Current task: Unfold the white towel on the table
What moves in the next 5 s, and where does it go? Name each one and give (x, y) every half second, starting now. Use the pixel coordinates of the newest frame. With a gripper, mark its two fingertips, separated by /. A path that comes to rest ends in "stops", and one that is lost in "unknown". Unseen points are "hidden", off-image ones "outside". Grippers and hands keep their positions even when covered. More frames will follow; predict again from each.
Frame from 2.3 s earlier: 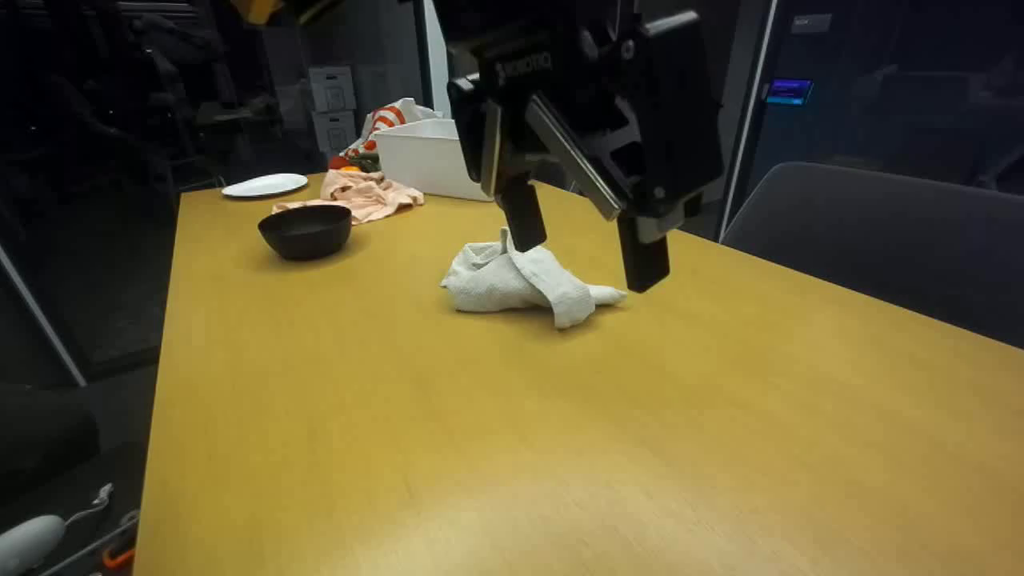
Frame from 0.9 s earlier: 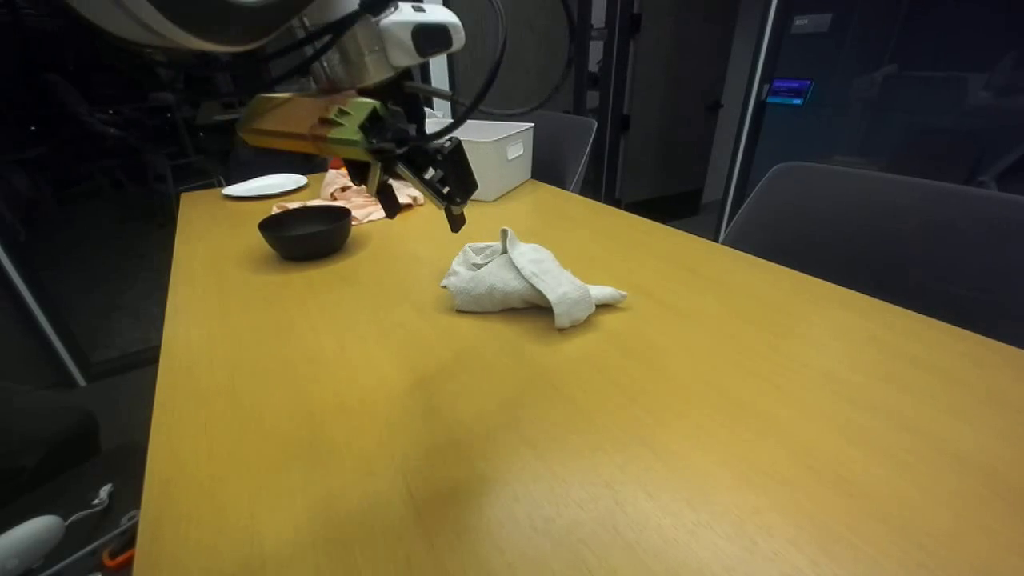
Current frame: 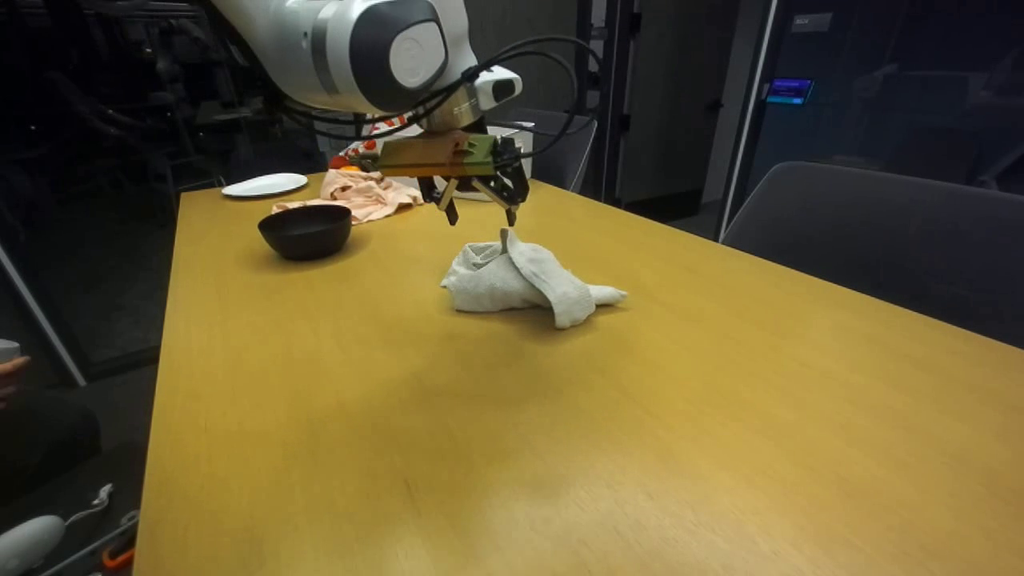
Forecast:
white towel: (522, 282) (520, 282) (519, 282) (519, 282) (521, 275) (530, 295) (539, 372) (542, 411) stops
gripper: (510, 223)/(456, 223) (534, 244)/(483, 248) (526, 255)/(494, 259) (514, 257)/(510, 258) (511, 238)/(505, 238) (527, 247)/(520, 247) (551, 305)/(521, 305) (535, 260)/(470, 251) (511, 283)/(448, 268) (538, 317)/(475, 299) (543, 342)/(480, 318)

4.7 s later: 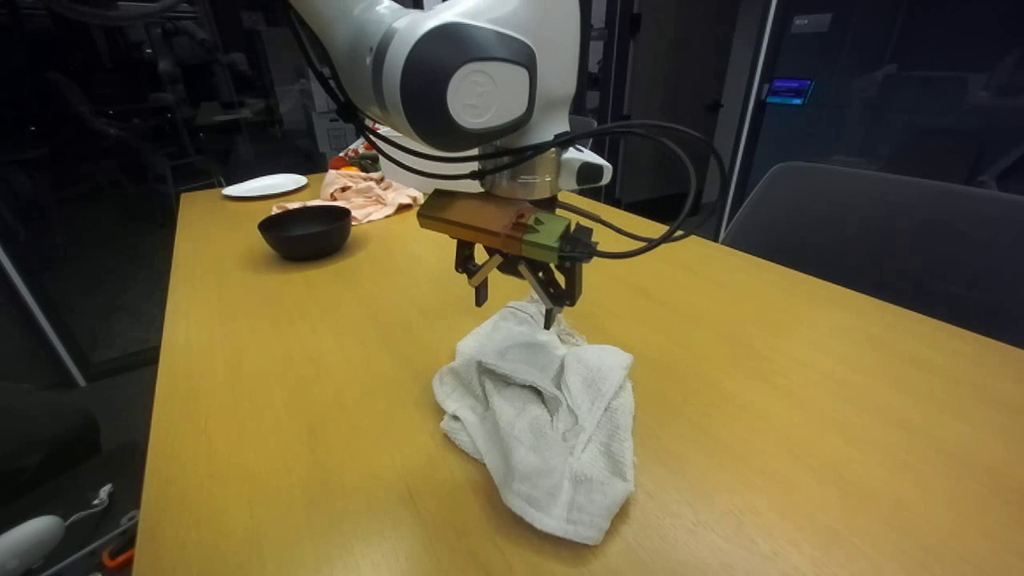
white towel: (542, 411) (542, 411) (542, 411) (544, 413) (552, 410) (547, 384) (541, 359) (502, 355) (492, 355) stops
gripper: (546, 326)/(483, 307) (539, 342)/(477, 317) (540, 351)/(478, 330) (540, 359)/(494, 346) (534, 351)/(525, 350) (590, 302)/(583, 301) (506, 254)/(501, 252) (423, 268)/(418, 264) (417, 294)/(387, 265) (502, 304)/(443, 280) (527, 301)/(467, 301)

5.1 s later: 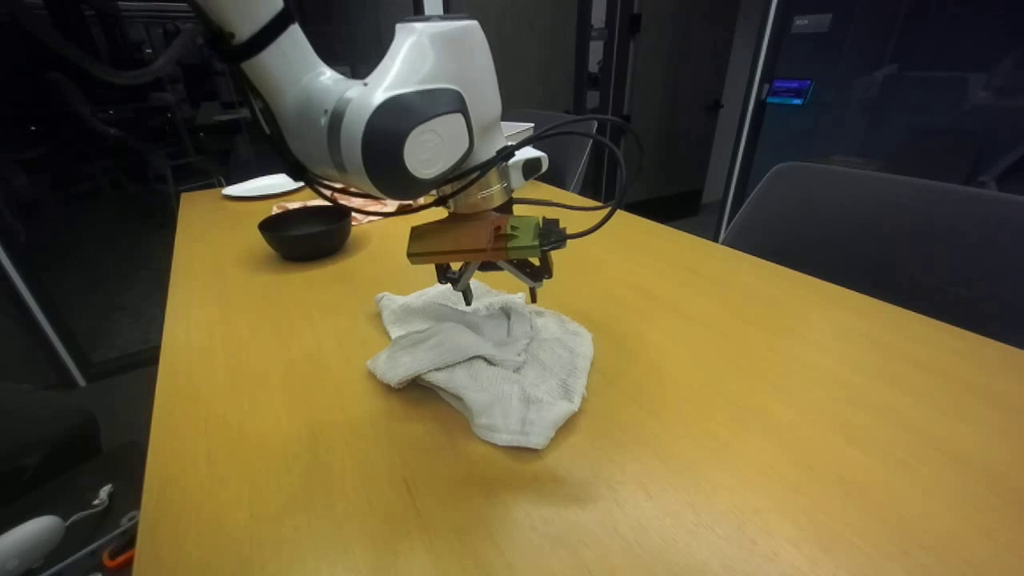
white towel: (491, 355) (499, 364) (500, 365) (500, 366) (498, 366) (480, 365) (448, 376) (417, 384) stops
light teal block: hidden hidden hidden hidden (528, 314) (527, 314) (507, 317) (478, 322) stops
dark green block: hidden hidden hidden hidden hidden (505, 338) (488, 342) (456, 347) stops
small orange toy: hidden hidden hidden hidden hidden (500, 325) (481, 328) (451, 333) stops
gripper: (531, 300)/(471, 303) (542, 320)/(509, 324) (519, 324)/(515, 324) (545, 287)/(540, 287) (474, 306)/(467, 304) (379, 293)/(373, 289) (291, 303)/(286, 298) (329, 317)/(303, 289) (437, 314)/(378, 275) (505, 347)/(439, 328) (521, 361)/(463, 333)

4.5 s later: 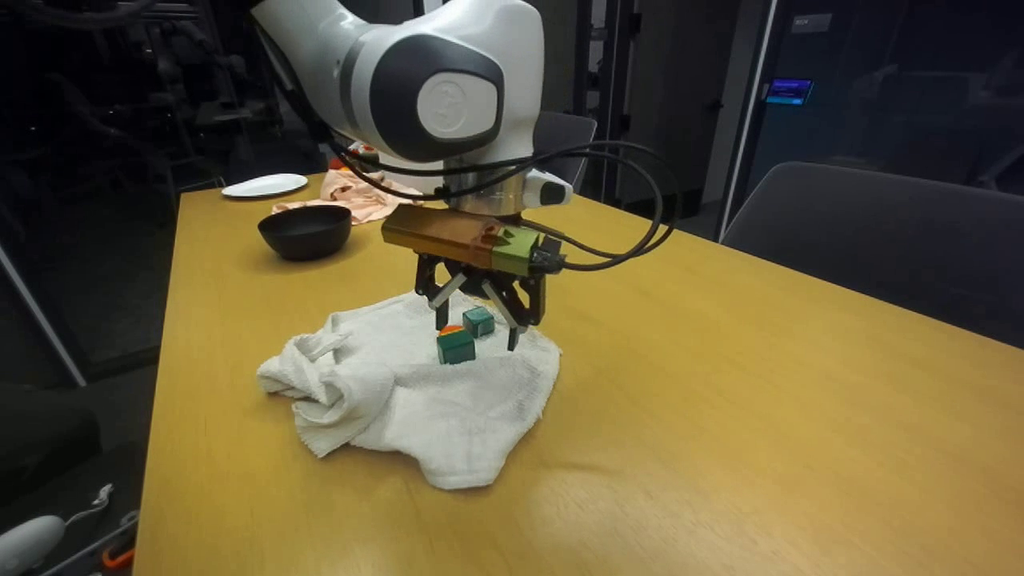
white towel: (419, 384) (419, 384) (419, 384) (419, 384) (419, 384) (418, 383) (419, 381) (433, 374) (472, 361) (519, 348) (541, 342)
light teal block: (478, 322) (478, 322) (478, 322) (478, 322) (478, 322) (481, 323) (482, 323) (491, 320) (518, 312) (550, 303) (568, 298)
dark green block: (456, 347) (457, 347) (458, 347) (458, 347) (458, 347) (458, 347) (458, 346) (469, 343) (504, 333) (546, 322) (566, 315)
small orange toy: (451, 333) (451, 333) (451, 333) (451, 333) (451, 333) (452, 333) (454, 332) (463, 330) (492, 323) (527, 314) (546, 309)
gripper: (509, 348)/(443, 330) (520, 361)/(464, 332) (523, 360)/(481, 323) (547, 360)/(508, 324) (566, 361)/(531, 337) (558, 359)/(548, 352) (550, 357)/(546, 355) (568, 341)/(565, 339) (602, 317)/(599, 316) (624, 285)/(620, 285) (632, 270)/(625, 270)

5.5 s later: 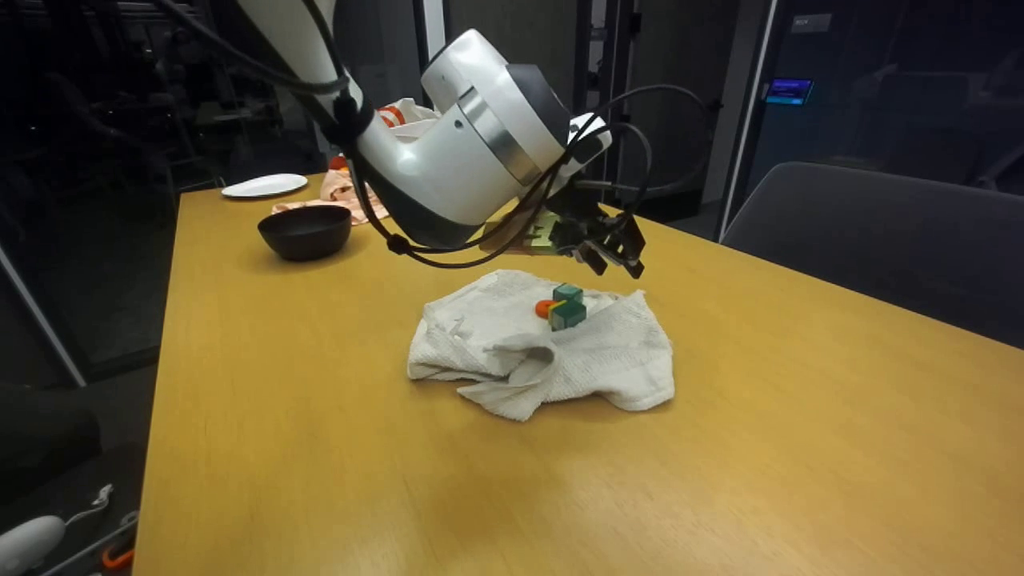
white towel: (541, 344) (541, 344) (541, 344) (541, 344) (541, 344) (541, 344) (541, 344) (541, 344) (542, 342) (530, 344) (476, 363)
light teal block: (568, 298) (568, 298) hidden (568, 298) (568, 298) (568, 298) (568, 298) (568, 298) (568, 298) (560, 298) (519, 309)
dark green block: (566, 315) (566, 315) (566, 315) (566, 315) (566, 315) (566, 315) (566, 315) (566, 315) (566, 315) (561, 316) (514, 330)
small orange toy: (546, 309) (546, 309) (546, 309) (546, 309) (546, 309) (546, 309) (546, 309) (546, 309) (546, 309) (539, 310) (494, 323)
gripper: (636, 275)/(602, 273) (592, 318)/(541, 303) (576, 339)/(519, 319) (534, 322)/(475, 304) (459, 334)/(407, 308) (453, 347)/(403, 324) (456, 350)/(419, 334) (446, 343)/(440, 340) (450, 329)/(446, 326) (389, 293)/(385, 290) (310, 316)/(307, 311)

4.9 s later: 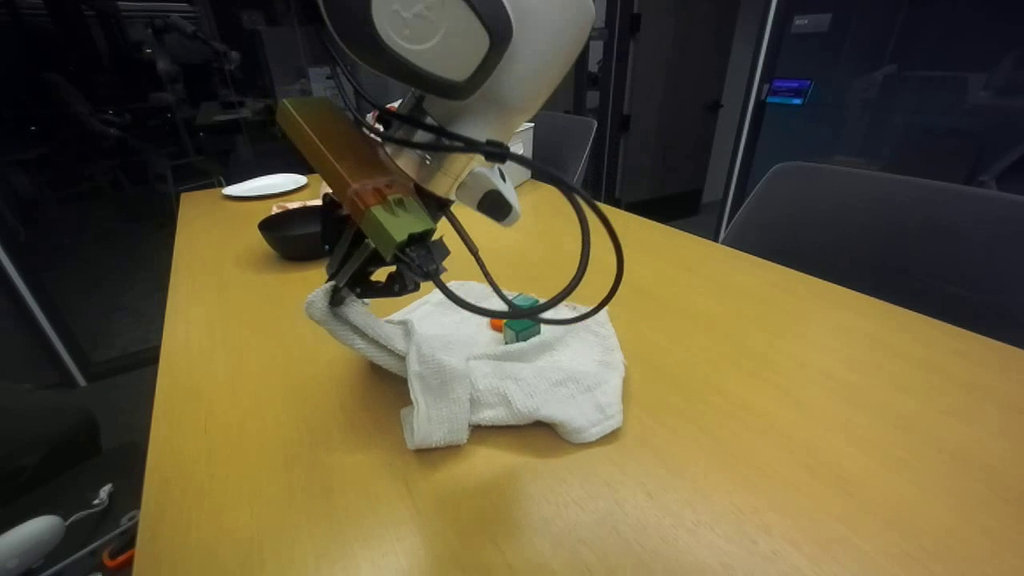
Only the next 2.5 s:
white towel: (485, 360) (451, 370) (430, 376) stops
light teal block: (525, 307) (502, 312) (488, 315) stops
dark green block: (522, 328) (495, 334) (478, 338) stops
small orange toy: (501, 322) (477, 327) (462, 330) stops
gripper: (331, 306)/(328, 302) (263, 328)/(257, 313) (349, 356)/(318, 303) (446, 343)/(387, 297) (527, 265)/(457, 240) unknown

